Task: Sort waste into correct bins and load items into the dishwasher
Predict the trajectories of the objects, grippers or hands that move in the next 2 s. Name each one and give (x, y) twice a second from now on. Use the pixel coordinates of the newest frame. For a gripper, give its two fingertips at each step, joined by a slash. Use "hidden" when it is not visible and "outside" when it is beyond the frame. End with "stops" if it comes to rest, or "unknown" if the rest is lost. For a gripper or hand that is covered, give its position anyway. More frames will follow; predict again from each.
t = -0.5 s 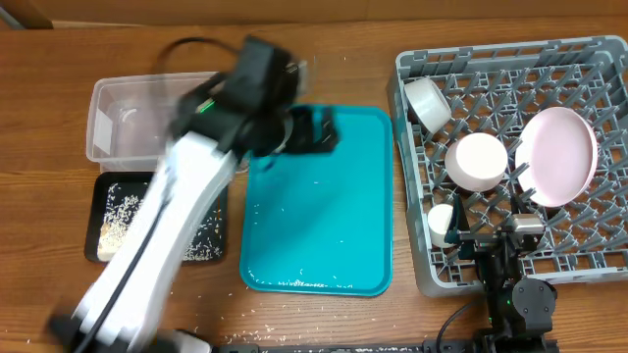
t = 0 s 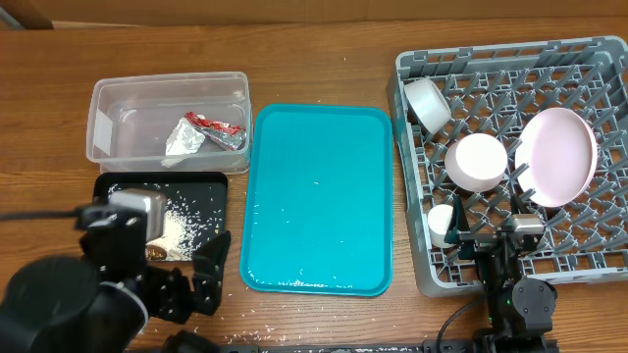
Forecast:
left gripper: (135, 207)/(229, 231) (163, 187)/(231, 207) (193, 202)/(249, 217) stops

